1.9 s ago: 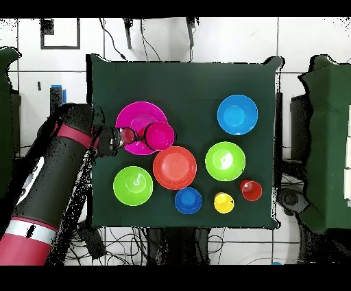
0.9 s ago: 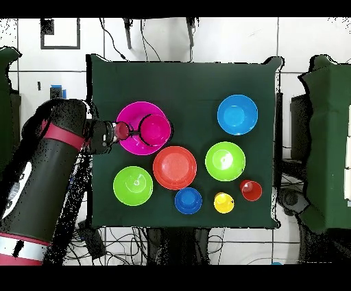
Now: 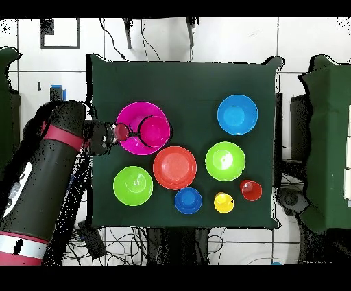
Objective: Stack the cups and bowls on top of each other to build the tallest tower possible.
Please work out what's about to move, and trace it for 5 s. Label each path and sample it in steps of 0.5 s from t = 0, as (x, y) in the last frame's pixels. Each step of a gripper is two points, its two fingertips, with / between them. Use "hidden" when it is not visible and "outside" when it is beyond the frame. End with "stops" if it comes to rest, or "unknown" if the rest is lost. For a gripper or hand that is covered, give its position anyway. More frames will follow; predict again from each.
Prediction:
small pink cup: (155, 131) (151, 134) (147, 138) (146, 139) (147, 139) (147, 139) (149, 136) stops
gripper: (140, 134)/(140, 134) (138, 137)/(138, 137) (132, 142)/(132, 142) (132, 143)/(132, 143) (132, 143)/(132, 143) (132, 143)/(132, 143) (130, 144)/(135, 141) (130, 144)/(135, 141) (130, 144)/(135, 141) (129, 138)/(134, 135) (127, 131)/(132, 128)

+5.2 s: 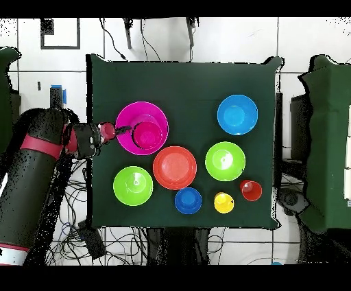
gripper: (127, 130)/(132, 127) (134, 123)/(140, 121) (142, 117)/(149, 115) (146, 118)/(153, 116) (147, 120)/(155, 118) (149, 126)/(157, 125) (149, 130)/(157, 129) stops

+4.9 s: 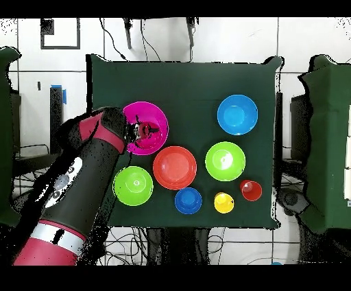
small pink cup: (148, 135) (148, 135) (148, 135) (148, 135) (147, 138) (145, 144) (145, 152) (143, 138) (134, 115) (137, 114) (138, 114)
red cup: hidden hidden hidden hidden hidden hidden (144, 141) hidden (140, 130) stops
gripper: (149, 131)/(157, 129) (145, 132)/(154, 131) (144, 133)/(153, 131) (144, 134)/(153, 132) (144, 138)/(153, 137) (147, 152)/(155, 151) (148, 157)/(156, 156) (148, 164)/(156, 164) (147, 167)/(155, 166) (146, 161)/(155, 160) (145, 151)/(154, 151)

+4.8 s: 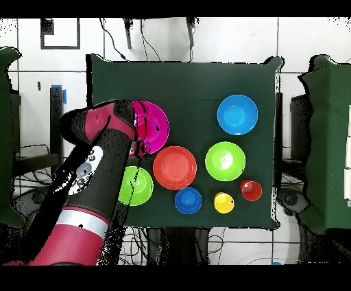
red cup: (141, 130) hidden hidden hidden hidden hidden hidden hidden (144, 136) stops
gripper: (144, 157)/(153, 156) (149, 140)/(159, 140) (146, 129)/(156, 129) (145, 129)/(155, 129) (145, 129)/(155, 129) (145, 129)/(155, 129) (142, 127)/(152, 127) (111, 118)/(122, 118) (84, 111)/(97, 111) (78, 109)/(91, 109) (76, 107)/(90, 107)

